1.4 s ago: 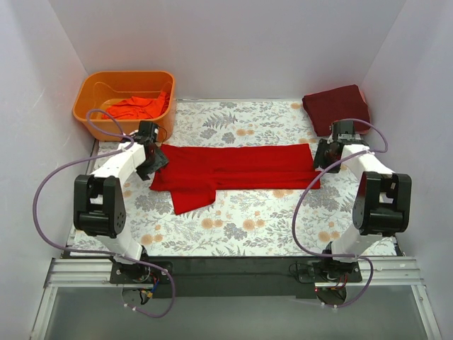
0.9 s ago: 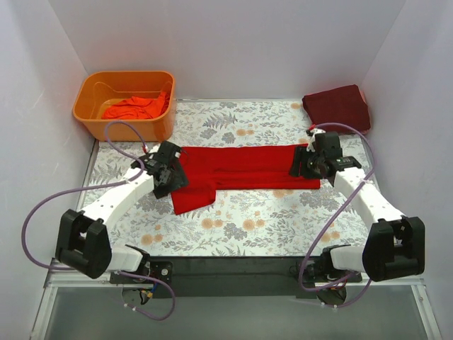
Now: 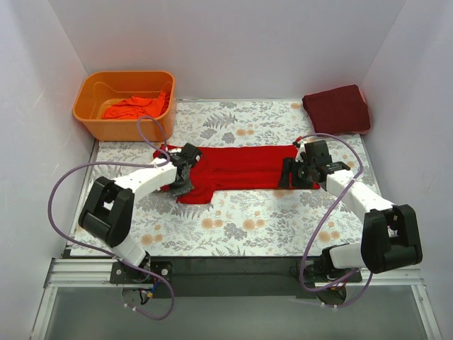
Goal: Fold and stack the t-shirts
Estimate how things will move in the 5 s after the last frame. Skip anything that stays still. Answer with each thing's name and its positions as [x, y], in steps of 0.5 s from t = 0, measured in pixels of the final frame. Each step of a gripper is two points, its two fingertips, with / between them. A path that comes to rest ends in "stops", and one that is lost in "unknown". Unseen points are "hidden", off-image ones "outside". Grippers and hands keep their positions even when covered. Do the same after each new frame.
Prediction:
robot's left gripper: [180, 195]/[181, 195] [186, 150]/[187, 150] [186, 141]/[190, 140] [166, 163]/[183, 154] [149, 193]/[162, 178] [153, 192]/[163, 177] [148, 187]/[161, 173] [155, 181]/[169, 174] [156, 175]/[170, 169] [160, 173]/[169, 170] [163, 173]/[166, 171]
robot's right gripper: [278, 185]/[292, 185] [278, 185]/[291, 185] [276, 186]/[289, 185] [297, 174]/[310, 177] [306, 179]/[318, 188] [313, 180]/[324, 193] [316, 180]/[327, 191] [309, 173]/[322, 180] stops

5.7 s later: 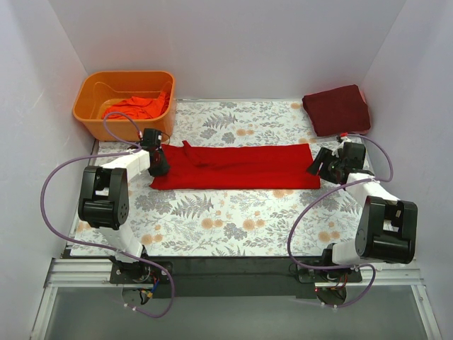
red t-shirt: [236, 168] [236, 168] [232, 170] [230, 171] [230, 172] [229, 172] [228, 173] [228, 174] [228, 174] [228, 176] [229, 179]
robot's left gripper: [164, 174]/[166, 173] [162, 172]/[163, 171] [155, 183]/[156, 183] [153, 185]/[154, 185] [154, 185]/[156, 185] [153, 184]/[155, 183] [149, 195]/[150, 194] [145, 198]/[152, 193] [142, 198]/[155, 187] [147, 205]/[151, 202] [139, 202]/[152, 189]
robot's right gripper: [308, 169]/[321, 174] [310, 167]/[322, 171] [309, 167]/[320, 171] [307, 170]/[318, 173] [304, 161]/[311, 162] [305, 163]/[305, 163] [306, 155]/[306, 155] [303, 157]/[308, 159] [304, 164]/[309, 166] [306, 180]/[310, 183] [304, 176]/[310, 179]

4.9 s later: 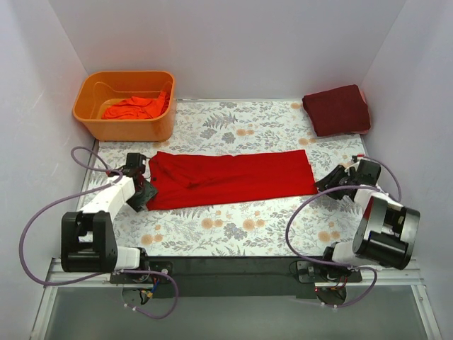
red t-shirt: [229, 179] [229, 179] [229, 179] [229, 179] [229, 179] [229, 178] [229, 178] [229, 178] [230, 183] [233, 193] [234, 196]
robot's left gripper: [142, 208]/[152, 199] [150, 183]/[163, 170] [163, 173]/[171, 167] [167, 167]/[169, 166] [167, 161]/[169, 160] [168, 160]/[169, 159] [163, 160]/[174, 151] [162, 157]/[176, 145] [166, 194]/[180, 184] [175, 165]/[191, 158] [172, 136]/[192, 126]
robot's right gripper: [315, 184]/[319, 188] [236, 166]/[242, 162] [199, 180]/[203, 173] [194, 186]/[196, 178] [194, 178]/[194, 178] [205, 167]/[206, 167] [207, 169]/[212, 166] [244, 160]/[250, 158] [268, 183]/[277, 181] [259, 237]/[267, 232] [218, 175]/[222, 172]

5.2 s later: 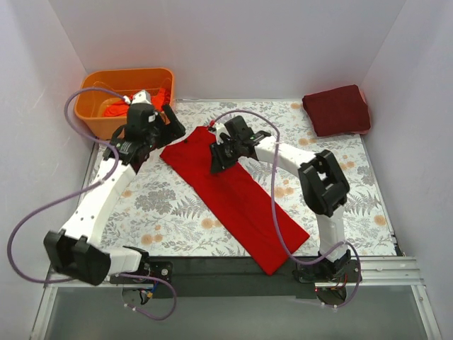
red t-shirt: [234, 196] [237, 191] [259, 173] [260, 172] [259, 172] stops
robot's left gripper: [164, 138]/[185, 128] [165, 176]/[185, 167] [169, 183]/[188, 174] [175, 196]/[193, 186] [183, 205]/[201, 196] [192, 220]/[211, 212] [210, 232]/[226, 230] [221, 230]/[232, 229] [221, 234]/[233, 234] [222, 234]/[235, 233] [228, 236]/[229, 236]
robot's right gripper: [210, 172]/[214, 170] [207, 156]/[213, 155] [246, 130]/[253, 131] [247, 175]/[254, 173] [241, 234]/[246, 230] [244, 224]/[254, 218] [282, 236]/[294, 235] [278, 238]/[288, 238] [277, 239]/[286, 238] [277, 238]/[286, 238] [281, 239]/[282, 239]

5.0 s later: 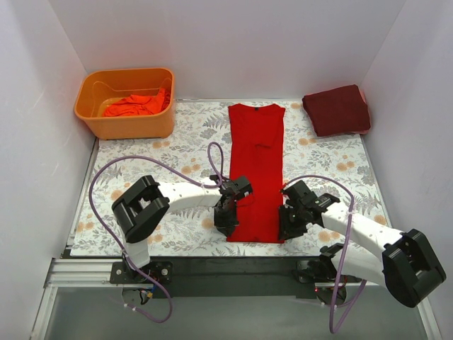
red t-shirt: [256, 174] [253, 179] [251, 177] [251, 167] [251, 162] [251, 161] [251, 161] [251, 161] [248, 163] [245, 169] [244, 170]
robot's left gripper: [227, 235]/[230, 235] [221, 242]/[223, 242] [226, 227]/[228, 227] [223, 182]/[224, 181] [223, 166]/[224, 166] [221, 169]/[226, 168] [219, 168]/[225, 166] [235, 194]/[237, 194] [230, 202]/[232, 201] [226, 202]/[230, 201] [222, 210]/[224, 209]
robot's right gripper: [279, 238]/[283, 238] [282, 242]/[282, 242] [280, 222]/[280, 222] [280, 179]/[280, 179] [279, 173]/[279, 173] [278, 175]/[280, 175] [271, 162]/[274, 162] [253, 186]/[253, 186] [255, 155]/[255, 155] [254, 173]/[256, 173] [262, 208]/[263, 209]

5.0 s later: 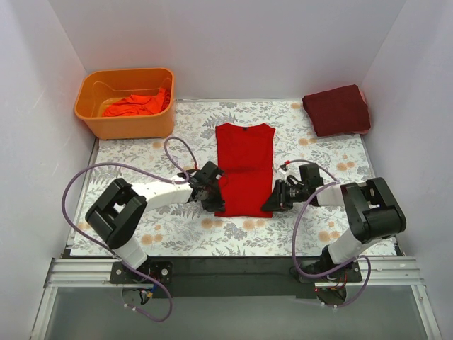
red t-shirt: [244, 170] [244, 169] [244, 168] [243, 168] [243, 168] [244, 168] [244, 168] [245, 169] [244, 173] [238, 192] [229, 211]
robot's left gripper: [223, 210]/[225, 209] [224, 182]/[227, 181] [225, 167]/[227, 165] [211, 174]/[225, 169] [200, 209]/[215, 206] [201, 209]/[215, 205] [204, 212]/[219, 208] [211, 210]/[220, 208] [216, 212]/[217, 211] [197, 251]/[199, 251] [199, 221]/[201, 220]
robot's right gripper: [261, 208]/[263, 208] [260, 179]/[261, 180] [262, 168]/[263, 169] [263, 174]/[274, 175] [263, 212]/[275, 211] [266, 211]/[270, 211] [268, 212]/[268, 212] [269, 213]/[269, 213] [269, 213]/[269, 213] [263, 249]/[263, 249] [262, 223]/[262, 223]

